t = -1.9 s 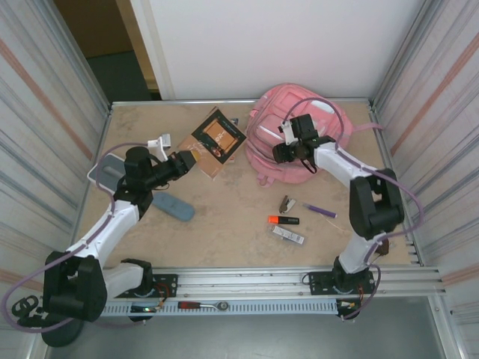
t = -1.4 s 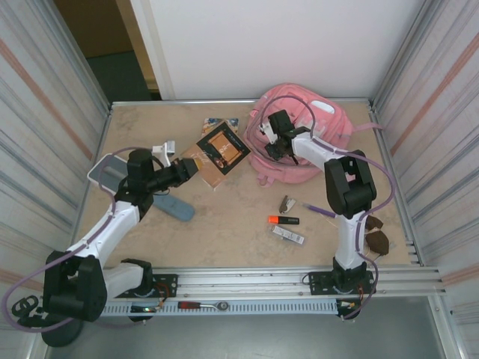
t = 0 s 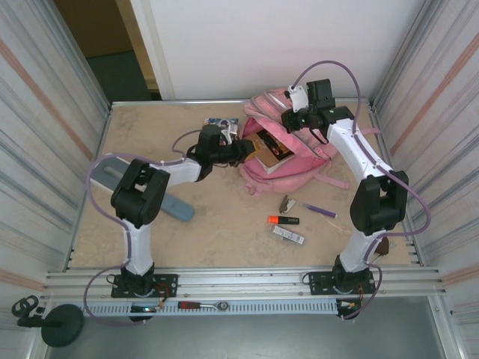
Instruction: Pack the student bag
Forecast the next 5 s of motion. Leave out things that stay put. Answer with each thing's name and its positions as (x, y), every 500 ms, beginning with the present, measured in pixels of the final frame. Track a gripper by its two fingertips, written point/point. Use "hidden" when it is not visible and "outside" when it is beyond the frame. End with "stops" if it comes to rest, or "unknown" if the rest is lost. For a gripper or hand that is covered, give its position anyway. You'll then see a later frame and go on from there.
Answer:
pink backpack: (290, 139) (290, 138) (288, 139) (286, 140) (287, 139) (297, 134) stops
orange and black book: (272, 147) (278, 139) hidden hidden hidden hidden hidden hidden hidden hidden hidden
red illustrated comic book: (219, 140) (219, 140) (219, 140) (219, 140) (219, 140) (219, 140) (218, 144) (218, 163) (219, 173) (219, 171) (219, 167)
robot's left gripper: (258, 151)/(259, 149) (268, 143)/(269, 141) (262, 138)/(263, 136) (272, 136)/(273, 135) (246, 156)/(255, 150) (191, 149)/(207, 144) (219, 149)/(228, 148) (220, 185)/(228, 185) (191, 171)/(206, 169) (201, 180)/(210, 178) (195, 181)/(206, 176)
robot's right gripper: (283, 118)/(283, 118) (283, 119)/(283, 119) (282, 119)/(282, 119) (278, 120)/(278, 120) (280, 126)/(280, 126) (278, 136)/(290, 132) (260, 151)/(273, 148) (253, 163)/(266, 161) (231, 176)/(246, 176) (231, 175)/(237, 175) (238, 170)/(238, 170)

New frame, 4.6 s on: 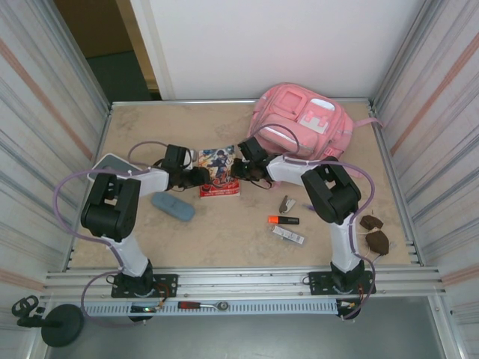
red illustrated comic book: (219, 171) (219, 166) (220, 162) (220, 157) (217, 154) (213, 154) (207, 155) (208, 158) (208, 160) (215, 165) (233, 169)
robot's left gripper: (201, 180)/(209, 178) (193, 178)/(204, 172) (195, 176)/(204, 165) (205, 172)/(210, 163) (204, 165)/(207, 162) (196, 163)/(198, 162) (194, 169)/(197, 167) (195, 170)/(197, 169) (196, 174)/(198, 172) (195, 177)/(197, 176) (214, 179)/(216, 177)
robot's right gripper: (233, 173)/(236, 173) (239, 167)/(239, 167) (238, 155)/(238, 155) (233, 151)/(233, 151) (233, 154)/(233, 154) (248, 155)/(258, 157) (275, 143)/(289, 137) (275, 148)/(285, 141) (279, 138)/(279, 137) (281, 128)/(282, 128) (287, 119)/(287, 119)

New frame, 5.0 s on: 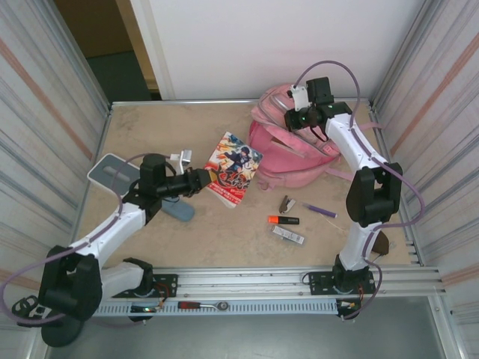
pink backpack: (296, 136) (293, 139) (289, 142) (285, 142) (281, 141) (278, 144) (277, 144) (247, 133) (219, 130) stops
red illustrated comic book: (233, 169) (250, 155) (259, 150) hidden hidden hidden hidden hidden hidden hidden hidden
robot's left gripper: (215, 179)/(216, 177) (233, 164)/(234, 162) (244, 157)/(245, 155) (261, 142)/(262, 140) (266, 143)/(272, 138) (208, 155)/(217, 147) (216, 150)/(229, 144) (237, 170)/(247, 168) (266, 180)/(277, 185) (189, 154)/(204, 151) (244, 168)/(256, 169)
robot's right gripper: (287, 119)/(287, 119) (282, 118)/(282, 117) (279, 117)/(279, 117) (278, 111)/(278, 111) (269, 111)/(269, 111) (269, 112)/(276, 113) (314, 152)/(329, 160) (269, 116)/(281, 122) (265, 121)/(278, 125) (234, 167)/(246, 167) (273, 149)/(282, 154)

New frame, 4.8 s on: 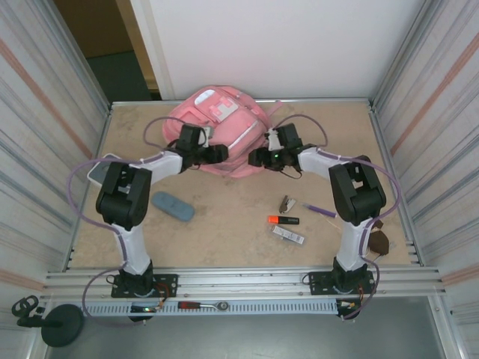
pink backpack: (218, 130) (224, 130) (230, 131) (237, 132) (244, 135) (250, 137) (251, 137) (252, 137) (252, 137) (252, 137) (247, 141)
robot's left gripper: (214, 155)/(227, 154) (261, 174)/(273, 182) (206, 159)/(214, 175) (211, 160)/(212, 175) (224, 162)/(224, 162) (226, 169)/(227, 169) (225, 166)/(225, 166) (225, 165)/(225, 165) (225, 165)/(225, 165) (222, 164)/(223, 165) (212, 161)/(212, 162)
robot's right gripper: (249, 161)/(260, 163) (296, 135)/(305, 141) (264, 160)/(275, 166) (271, 153)/(271, 153) (281, 140)/(287, 145) (260, 185)/(273, 179) (242, 188)/(255, 179) (241, 169)/(250, 165) (241, 167)/(246, 164) (252, 168)/(253, 168) (282, 175)/(282, 175)

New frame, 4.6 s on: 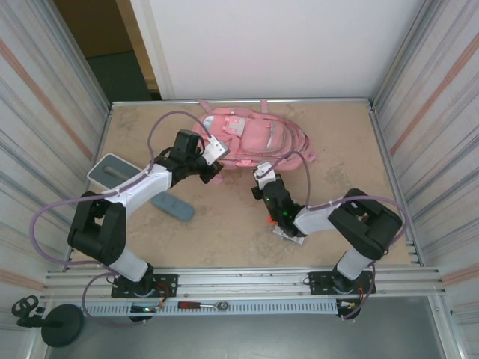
pink backpack: (251, 138) (245, 142) (239, 146) (239, 147) (235, 147) (228, 146) (225, 146) (224, 146) (219, 147) (218, 148) (216, 150)
robot's left gripper: (221, 164)/(221, 165) (211, 162)/(211, 162) (230, 167)/(235, 184) (251, 173)/(252, 182) (246, 177)/(246, 178) (225, 169)/(228, 180) (238, 168)/(242, 187) (242, 180)/(242, 182) (224, 176)/(224, 177) (224, 174)/(229, 190) (236, 182)/(237, 183)
robot's right gripper: (260, 170)/(260, 169) (280, 178)/(280, 178) (268, 185)/(268, 185) (267, 187)/(267, 187) (282, 181)/(282, 181) (269, 180)/(269, 180) (259, 184)/(259, 184) (262, 184)/(262, 184) (265, 178)/(265, 178) (256, 183)/(256, 183) (253, 185)/(253, 185)

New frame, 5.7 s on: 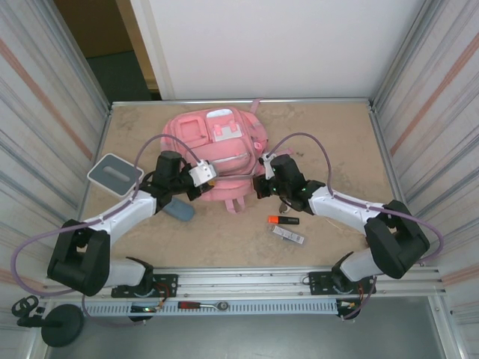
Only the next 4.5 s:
robot's left gripper: (211, 175)/(214, 181) (232, 177)/(236, 191) (231, 184)/(231, 185) (211, 175)/(211, 176) (212, 176)/(212, 177) (212, 176)/(212, 177) (212, 177)/(212, 178) (212, 178)/(212, 179) stops
robot's right gripper: (255, 180)/(255, 180) (247, 186)/(247, 186) (248, 185)/(248, 185) (262, 170)/(262, 170) (246, 179)/(253, 175) (231, 172)/(239, 167) (232, 174)/(237, 171) (230, 177)/(233, 175) (229, 180)/(232, 177) (236, 179)/(236, 179)

